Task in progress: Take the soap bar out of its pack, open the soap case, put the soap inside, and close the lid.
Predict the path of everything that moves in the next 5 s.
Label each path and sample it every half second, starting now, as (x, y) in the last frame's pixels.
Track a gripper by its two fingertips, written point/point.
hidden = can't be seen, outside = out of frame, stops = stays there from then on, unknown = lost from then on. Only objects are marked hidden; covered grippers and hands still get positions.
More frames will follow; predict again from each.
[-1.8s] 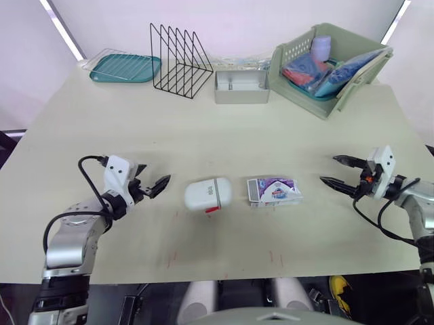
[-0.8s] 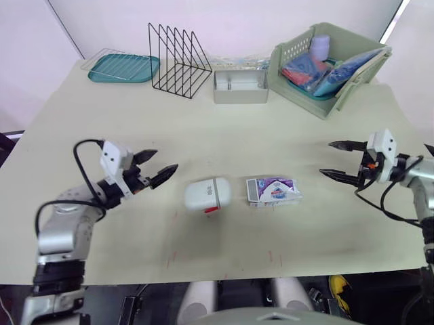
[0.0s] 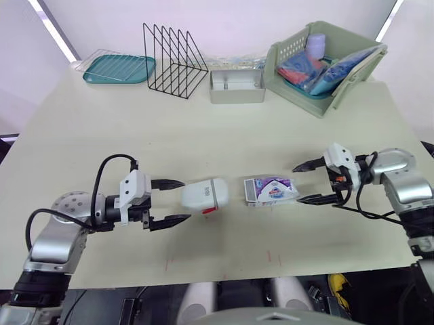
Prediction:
purple and white soap pack: (273, 191) (269, 190) (271, 189) (284, 188) (296, 185) (314, 180) (337, 147) (345, 134) (345, 141) (345, 143) (346, 144)
lavender soap bar: hidden hidden (263, 192) (274, 190) (283, 187) stops
left gripper: (185, 184)/(191, 215) (184, 183)/(191, 215) (183, 183)/(191, 215) (184, 184)/(191, 215) (185, 182)/(192, 214) (186, 183)/(193, 215) (189, 182)/(196, 215) (191, 178)/(198, 210) (193, 177)/(201, 209) (194, 180)/(201, 212) (192, 181)/(200, 214)
right gripper: (292, 171)/(296, 200) (289, 178)/(289, 194) (293, 181)/(291, 189) (309, 178)/(307, 185) (321, 175)/(319, 182) (340, 171)/(337, 178) (355, 150)/(352, 155) (353, 145)/(350, 149) (352, 152)/(348, 155) (351, 161)/(339, 167) (347, 172)/(329, 186)

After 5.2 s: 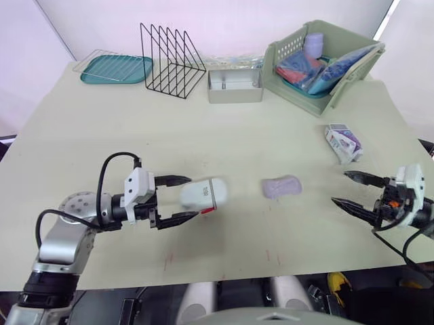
white soap case body with red tab: (201, 195) (201, 195) (201, 195) (201, 195) (202, 193) (202, 192) (208, 190) (222, 186) (229, 184) stops
white soap case lid: (222, 192) (222, 192) (222, 192) (222, 192) (223, 190) (223, 187) (230, 186) (245, 181) (253, 179) (254, 178) (257, 177)
left gripper: (192, 179)/(199, 213) (184, 174)/(190, 205) (194, 179)/(197, 211) (196, 180)/(201, 211) (197, 180)/(203, 210) (196, 180)/(203, 208) (202, 178)/(209, 207) (216, 173)/(223, 203) (223, 170)/(231, 202) stops
right gripper: (344, 173)/(331, 198) (316, 188)/(321, 225) (313, 181)/(316, 217) (314, 183)/(317, 219) (314, 184)/(317, 220) (313, 184)/(316, 220) (298, 181)/(302, 210) (264, 178)/(269, 190) (248, 176)/(254, 181) (246, 177)/(252, 181) (250, 176)/(255, 181)

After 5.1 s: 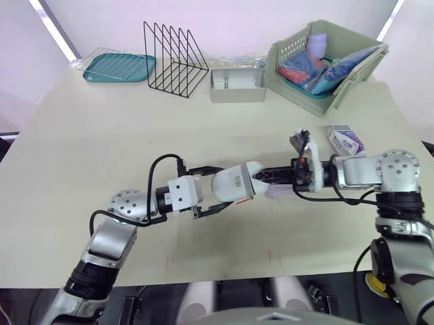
white soap case body with red tab: (232, 183) (230, 187) (229, 188) (228, 188) (228, 186) (227, 185) (231, 184) (236, 183) (236, 183) (218, 182) (210, 184)
white soap case lid: (258, 177) (271, 176) (312, 159) (311, 156) (307, 155) (303, 155) stops
gray slotted soap tray: hidden (236, 186) (235, 188) (234, 187) (234, 186) (233, 184) (237, 184) (242, 184) stops
left gripper: (226, 170)/(234, 201) (224, 172)/(232, 204) (223, 174)/(230, 205) (222, 174)/(230, 205) (222, 173)/(229, 203) (221, 171)/(229, 201) (225, 171)/(231, 200) (230, 171)/(234, 198) (229, 171)/(233, 196) (210, 171)/(213, 196) (204, 170)/(207, 198)
right gripper: (252, 176)/(256, 181) (265, 175)/(270, 179) (303, 157)/(307, 161) (305, 156)/(308, 162) (314, 160)/(314, 177) (324, 164)/(319, 193) (320, 173)/(316, 206) (313, 184)/(311, 219) (308, 192)/(306, 229) stops

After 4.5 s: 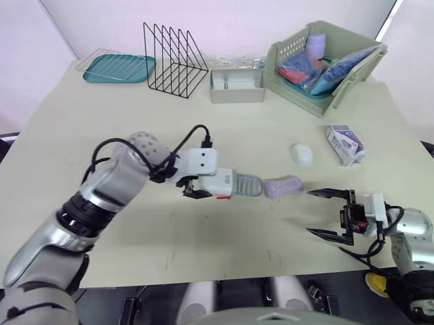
lavender soap bar: (283, 187) (283, 187) (283, 187) (283, 187) (283, 187) (285, 188) (287, 188) (285, 185) (273, 183) (254, 186) (243, 187)
white soap case body with red tab: (218, 182) (210, 184) (204, 185) stops
left gripper: (210, 171)/(213, 196) (204, 170)/(207, 198) (199, 171)/(201, 200) (194, 175)/(199, 205) (188, 178)/(197, 211) (193, 192)/(202, 227) (195, 201)/(205, 236) (188, 196)/(199, 230) (183, 191)/(196, 222) (181, 184)/(194, 215) (181, 175)/(193, 205)
right gripper: (307, 192)/(306, 228) (306, 193)/(305, 228) (304, 191)/(303, 226) (297, 182)/(298, 217) (290, 172)/(292, 208) (282, 170)/(288, 202) (277, 177)/(284, 202) (276, 176)/(280, 196) (265, 173)/(267, 194) (247, 171)/(246, 196) (251, 177)/(249, 207)

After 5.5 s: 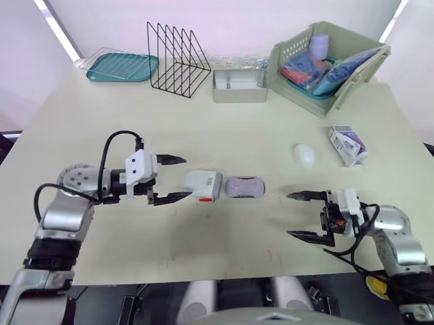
white soap case body with red tab: (202, 186) (202, 186) (202, 186) (202, 186) (200, 188) (199, 189) (198, 191) (198, 191) (201, 189) (210, 185) (217, 185)
left gripper: (187, 160)/(193, 192) (193, 164)/(195, 196) (198, 168)/(197, 199) (202, 172)/(199, 202) (201, 173)/(199, 204) (199, 175)/(198, 206) (198, 176)/(197, 207) (198, 176)/(198, 207) (202, 175)/(200, 205) (211, 170)/(210, 201) (218, 171)/(217, 200)
right gripper: (286, 196)/(286, 231) (287, 197)/(287, 232) (289, 198)/(288, 233) (286, 197)/(286, 231) (271, 187)/(271, 220) (256, 177)/(257, 209) (243, 169)/(244, 199) (243, 173)/(242, 198) stops

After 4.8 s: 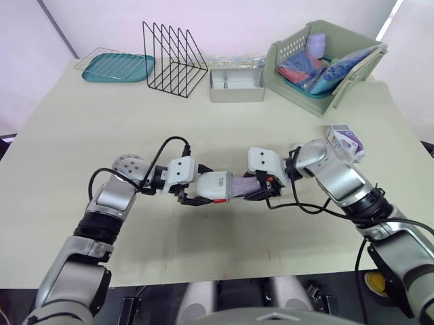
lavender soap bar: (241, 186) (240, 184) (236, 183) (232, 182) (231, 182) (230, 182) (232, 181) (239, 181) (241, 179) stops
white soap case body with red tab: (214, 186) (222, 184) (227, 183) (226, 183) (226, 182) (225, 182) (226, 181) (233, 181) (236, 179) stops
gray slotted soap tray: (241, 188) (240, 185) (236, 184) (232, 183) (231, 182) (230, 182) (232, 182) (239, 181) (241, 180) stops
left gripper: (215, 171)/(214, 201) (222, 170)/(222, 199) (227, 169)/(227, 198) (226, 169)/(228, 198) (226, 168)/(227, 198) (225, 168)/(226, 198) (226, 167)/(228, 197) (232, 166)/(233, 198) (235, 164)/(237, 196) stops
right gripper: (243, 175)/(243, 198) (243, 172)/(244, 198) (248, 165)/(249, 194) (258, 160)/(257, 188) (261, 168)/(260, 193) (264, 175)/(263, 198) (266, 184)/(265, 204) (248, 192)/(254, 194) (231, 182)/(237, 186) stops

